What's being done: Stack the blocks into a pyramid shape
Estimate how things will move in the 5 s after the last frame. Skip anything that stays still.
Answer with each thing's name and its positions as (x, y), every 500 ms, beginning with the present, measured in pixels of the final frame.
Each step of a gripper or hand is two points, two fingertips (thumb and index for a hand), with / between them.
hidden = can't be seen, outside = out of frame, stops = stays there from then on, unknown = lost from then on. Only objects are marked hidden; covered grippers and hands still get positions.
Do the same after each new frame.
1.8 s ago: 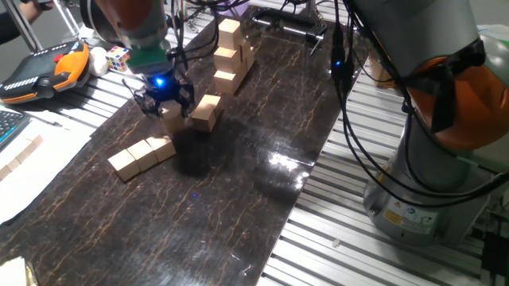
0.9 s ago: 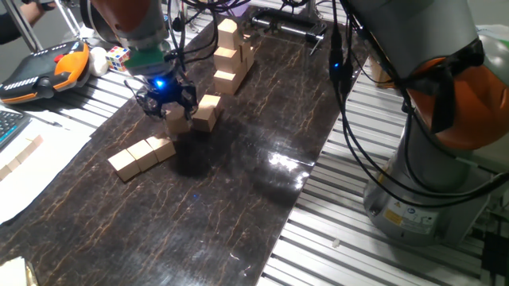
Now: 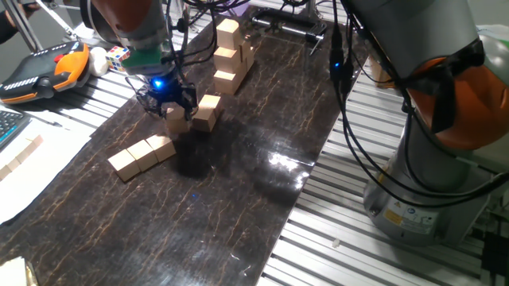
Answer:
wooden cube: (177, 120) (186, 124) (192, 127) stops
gripper: (167, 120)/(187, 117) (177, 121)/(196, 121) (181, 126)/(200, 128) (184, 126)/(203, 129) (184, 125)/(203, 128) (184, 125)/(203, 128) (184, 125)/(202, 128) (179, 122)/(202, 128) (173, 123)/(195, 128) (169, 124)/(192, 127) (174, 124)/(197, 127)

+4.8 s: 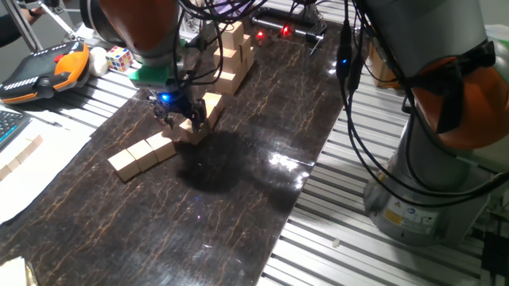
human hand: (36, 14)/(44, 11) (37, 14)/(45, 11) (37, 17)/(45, 13) (38, 18)/(46, 15) (39, 18)/(47, 15) (40, 18)/(48, 14) (37, 17)/(45, 14) (33, 17)/(41, 14) (26, 17)/(33, 16) (19, 17)/(24, 18) (11, 17)/(15, 21)
gripper: (172, 125)/(195, 128) (178, 126)/(195, 129) (182, 132)/(192, 134) (183, 135)/(193, 137) (188, 136)/(197, 138) (191, 134)/(201, 135) (182, 136)/(194, 138) (175, 135)/(192, 138) (172, 135)/(190, 137) (170, 137)/(189, 137) (172, 140)/(188, 137)

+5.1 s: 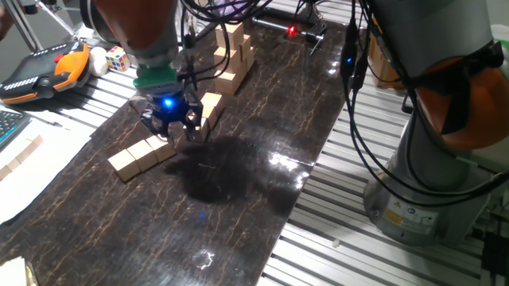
human hand: (10, 17)/(14, 21) (12, 17)/(25, 12) (13, 16)/(25, 10) (13, 15)/(25, 8) (14, 15)/(26, 6) (16, 13)/(29, 6) (29, 10)/(40, 8) stops
gripper: (172, 140)/(188, 137) (173, 141)/(188, 136) (174, 142)/(187, 135) (165, 146)/(185, 132) (164, 150)/(182, 134) (163, 151)/(181, 133) (163, 151)/(182, 132) (162, 151)/(181, 133) (152, 154)/(175, 135) stops

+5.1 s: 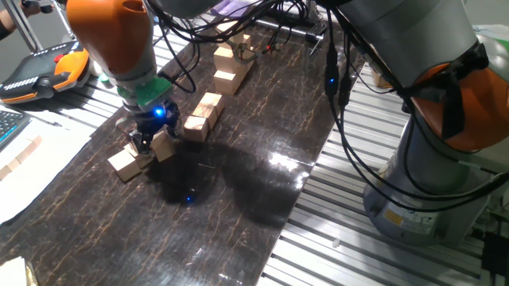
wooden cube: (161, 146) (163, 145) (166, 135) (175, 116) (191, 104) (200, 102) (205, 102) (204, 102) (202, 103) (201, 104) (206, 98)
human hand: (29, 10)/(40, 8) (29, 10)/(40, 8) (21, 7)/(31, 5) (21, 4)/(28, 1) outside outside outside outside outside outside outside
gripper: (150, 151)/(172, 133) (154, 150)/(169, 136) (156, 139)/(170, 126) (166, 116)/(177, 103) (184, 107)/(193, 93) (197, 105)/(204, 91) (202, 106)/(208, 93) (201, 107)/(208, 93) (197, 108)/(204, 95) (196, 108)/(205, 95) (202, 101)/(211, 89)

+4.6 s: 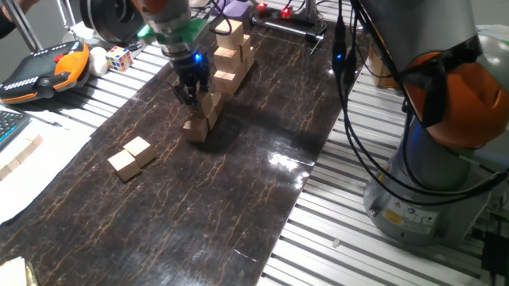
gripper: (196, 108)/(205, 95) (202, 102)/(211, 89) (204, 103)/(211, 89) (204, 103)/(211, 89) (202, 102)/(210, 85) (187, 101)/(200, 82) (174, 113)/(192, 95) (167, 124)/(186, 107) (168, 124)/(185, 107) (167, 124)/(184, 108) (147, 133)/(167, 116)

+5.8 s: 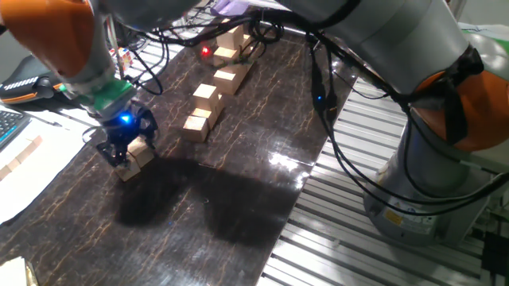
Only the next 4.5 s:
wooden cube: (140, 152) (140, 152) (140, 152) (141, 151) (146, 148) (160, 134) (174, 121) (182, 115) (187, 113) (192, 112)
gripper: (130, 164)/(152, 145) (135, 161)/(156, 142) (136, 163)/(157, 144) (131, 158)/(151, 139) (138, 155)/(151, 141) (156, 138)/(169, 124) (170, 124)/(183, 111) (177, 119)/(192, 107) (180, 118)/(197, 108) (183, 117)/(201, 110)

